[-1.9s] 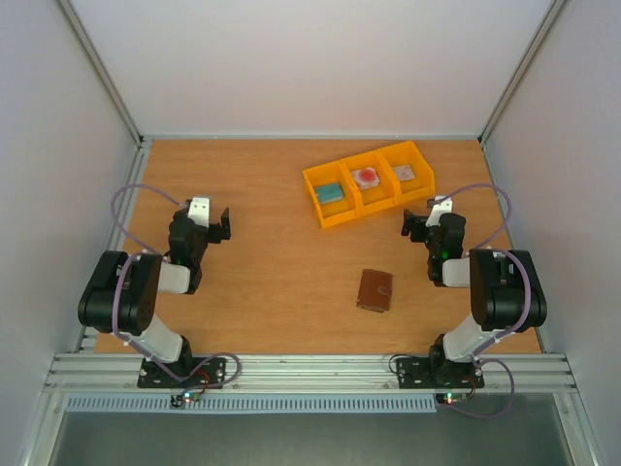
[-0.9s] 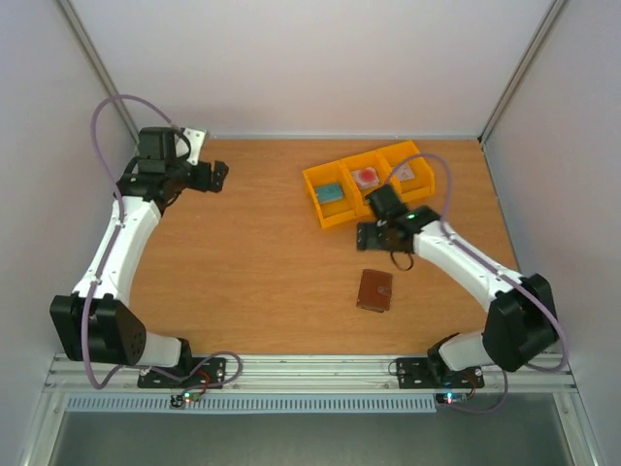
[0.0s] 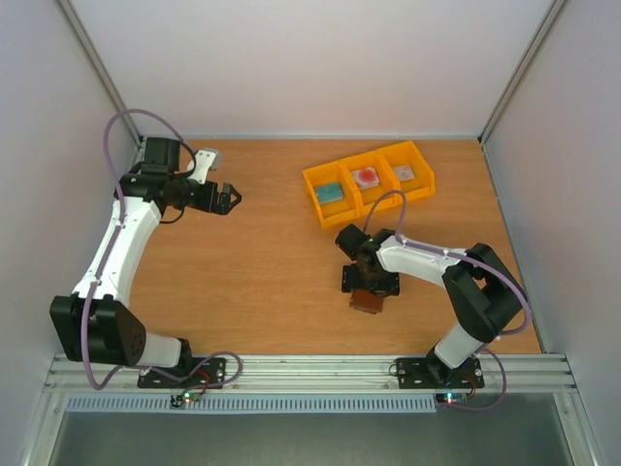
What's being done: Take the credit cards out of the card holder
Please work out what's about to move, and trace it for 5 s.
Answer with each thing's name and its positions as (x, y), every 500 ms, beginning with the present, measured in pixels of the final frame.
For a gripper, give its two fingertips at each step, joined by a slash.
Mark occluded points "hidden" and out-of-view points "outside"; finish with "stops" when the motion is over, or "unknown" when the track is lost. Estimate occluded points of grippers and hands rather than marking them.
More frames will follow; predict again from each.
brown leather card holder: (369, 292) (365, 291) (357, 286) (341, 267) (324, 248) (320, 245) (323, 240) (311, 201) (271, 229) (274, 221) (274, 223)
robot's left gripper: (208, 190)/(238, 199) (209, 191)/(239, 200) (229, 206)/(254, 213) (274, 248)/(288, 251) (293, 248)/(305, 253) (305, 250)/(313, 253) (310, 248)/(310, 248) (299, 216)/(300, 217) (257, 251)/(258, 254) (264, 241)/(265, 244) (266, 242)/(267, 245)
robot's right gripper: (350, 296)/(382, 286) (350, 290)/(375, 283) (344, 283)/(367, 275) (325, 264)/(348, 260) (310, 239)/(333, 237) (307, 234)/(330, 234) (304, 232)/(336, 230) (339, 220)/(368, 200) (343, 236)/(360, 195) (291, 232)/(292, 189) (287, 224)/(287, 221)

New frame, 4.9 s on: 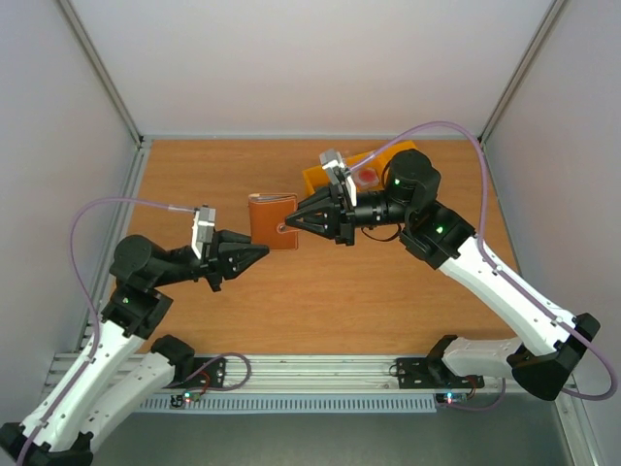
brown leather card holder: (274, 221) (274, 229) (270, 234) (259, 235) (253, 234) (252, 234) (252, 234) (256, 236) (262, 243) (272, 266) (272, 280)
robot's left gripper: (266, 242)/(267, 244) (266, 237)/(268, 261) (268, 250)/(268, 253) (253, 237)/(255, 237) (249, 237)/(251, 237) (249, 236)/(251, 236) (249, 235)/(252, 235) (259, 243)/(261, 244) (260, 246)/(261, 249) (269, 265)/(269, 270) (269, 278)/(268, 283)
robot's right gripper: (287, 223)/(287, 221) (287, 229)/(286, 225) (283, 249)/(282, 245) (289, 217)/(297, 201) (256, 232)/(264, 217) (256, 239)/(265, 224) (266, 228)/(266, 228) (321, 228)/(331, 213) (274, 267)/(283, 226) (295, 271)/(293, 243) (303, 272)/(300, 249)

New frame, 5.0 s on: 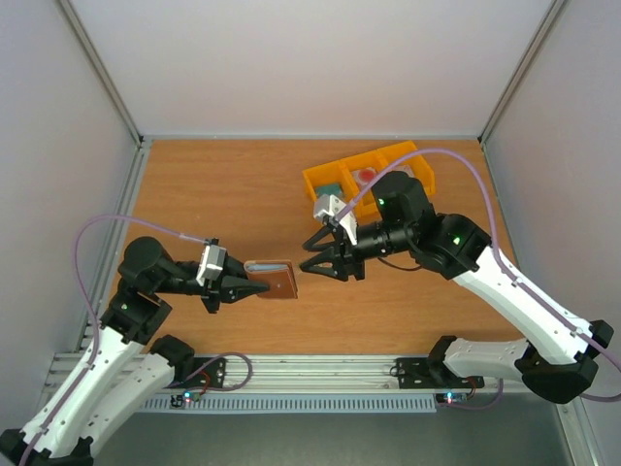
brown leather card holder: (272, 280) (272, 280) (273, 275) (292, 231) (286, 220) (275, 222) (278, 236) (278, 241) (300, 217) (281, 237) (270, 250)
red and white credit card: hidden hidden hidden hidden hidden hidden (292, 241) (293, 242) (311, 213) (289, 234) (278, 251)
robot's left gripper: (269, 277)/(268, 282) (269, 277)/(268, 282) (271, 273)/(270, 277) (248, 222)/(271, 250) (255, 227)/(276, 251) (259, 226)/(268, 234) (254, 236)/(259, 241) (252, 235)/(264, 252) (237, 224)/(251, 238) (266, 240)/(270, 248) (264, 248)/(268, 257)
robot's right gripper: (303, 272)/(300, 249) (297, 286)/(292, 259) (282, 284)/(282, 281) (313, 220)/(315, 217) (308, 222)/(311, 219) (282, 229)/(285, 226) (297, 247)/(298, 244) (300, 256)/(300, 253) (322, 218)/(325, 215) (288, 250)/(289, 247) (294, 268)/(294, 265)

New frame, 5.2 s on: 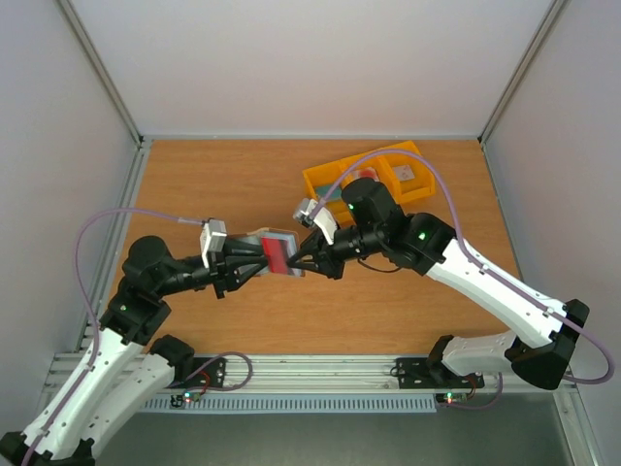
brown leather card holder: (268, 252) (262, 251) (262, 254) (266, 255) (267, 256) (267, 256) (269, 257) (281, 252) (297, 267) (303, 296) (306, 300)
robot's left gripper: (264, 249)/(267, 259) (261, 247)/(264, 263) (263, 256)/(263, 257) (265, 256)/(265, 256) (266, 256)/(266, 256) (266, 256)/(266, 261) (266, 258)/(265, 263) (265, 259)/(265, 259) (259, 256)/(259, 256) (261, 258)/(261, 258) (252, 242)/(252, 242)
robot's right gripper: (288, 266)/(288, 262) (285, 267)/(284, 263) (283, 268)/(282, 264) (284, 281)/(277, 250) (292, 272)/(291, 264) (292, 269)/(292, 265) (297, 265)/(297, 261) (302, 262)/(302, 258) (318, 266)/(318, 263) (314, 304)/(315, 303) (338, 274)/(354, 269)

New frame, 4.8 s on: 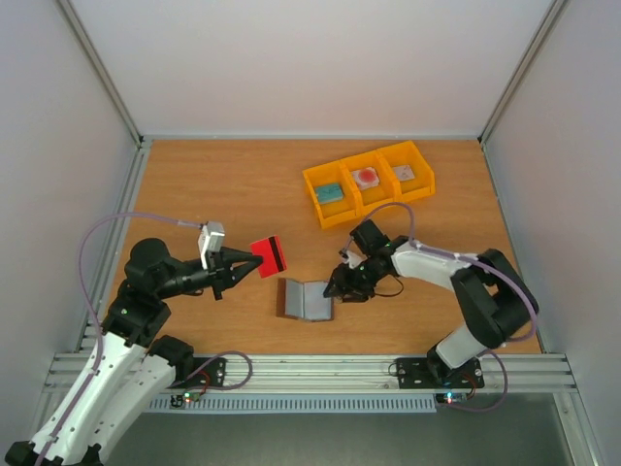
brown leather card holder: (305, 300) (308, 299) (312, 299) (313, 299) stops
red and white credit card: (269, 256) (267, 239) (267, 227) (285, 237) (306, 258) (296, 283) (269, 241) (241, 199) (229, 191) stops
robot's left gripper: (260, 256)/(260, 256) (247, 228)/(247, 228) (261, 231)/(261, 231) (263, 237)/(263, 237) (266, 255)/(269, 291) (279, 269)/(279, 285) (276, 261)/(276, 261) (227, 203)/(227, 203) (211, 199)/(211, 199) stops
robot's right gripper: (324, 298)/(334, 297) (323, 243)/(341, 230) (268, 249)/(282, 227) (274, 239)/(274, 239) (315, 267)/(315, 267) (301, 290)/(301, 290) (307, 289)/(302, 267) (271, 218)/(271, 191) (252, 183)/(254, 177) (241, 195)/(241, 193) (237, 197)/(237, 197)

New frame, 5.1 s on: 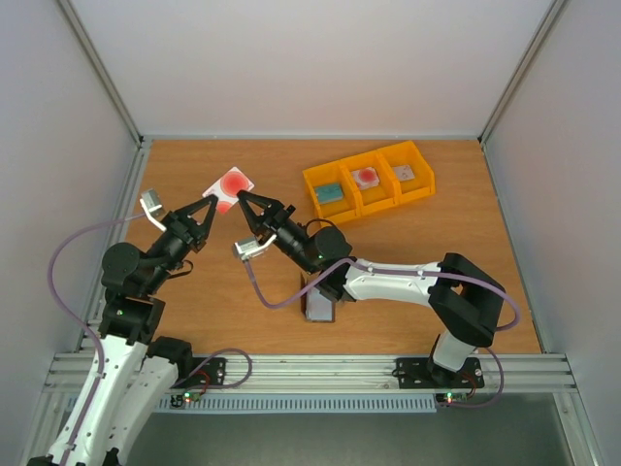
red and white credit card: (228, 189) (310, 182) (365, 176) stops
robot's left gripper: (213, 196)/(213, 196) (214, 220)/(214, 204) (198, 250)/(211, 229) (186, 241)/(218, 237) (189, 241)/(222, 240) (190, 240)/(223, 240) (191, 241)/(224, 240) (193, 241)/(225, 240) (195, 239)/(226, 240) (204, 239)/(233, 243) (207, 239)/(237, 245)
robot's right gripper: (237, 198)/(237, 198) (281, 177)/(281, 177) (372, 147)/(372, 147) (367, 165)/(367, 165) (368, 164)/(368, 164) (366, 168)/(366, 168) (365, 169)/(365, 169) (370, 178)/(364, 161) (355, 143)/(369, 121) (307, 298)/(333, 285) (301, 296)/(307, 294)

